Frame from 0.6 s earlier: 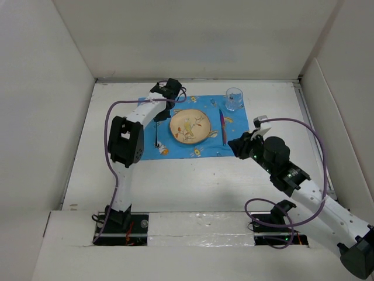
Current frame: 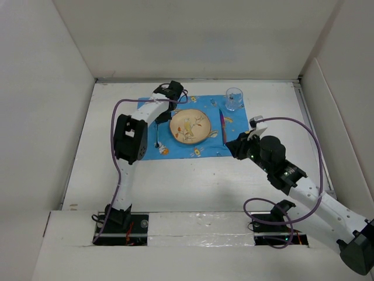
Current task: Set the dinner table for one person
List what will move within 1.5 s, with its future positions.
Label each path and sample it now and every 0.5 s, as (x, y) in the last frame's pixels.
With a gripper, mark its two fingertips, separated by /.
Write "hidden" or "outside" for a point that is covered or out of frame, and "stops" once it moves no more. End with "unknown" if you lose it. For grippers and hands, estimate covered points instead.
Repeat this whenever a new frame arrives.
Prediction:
robot's left gripper: (157, 122)/(158, 122) (156, 122)/(160, 123) (151, 105)/(165, 104) (94, 124)/(117, 116)
robot's right gripper: (226, 142)/(229, 141) (225, 143)/(228, 142) (227, 143)/(227, 143) (258, 129)/(268, 128)

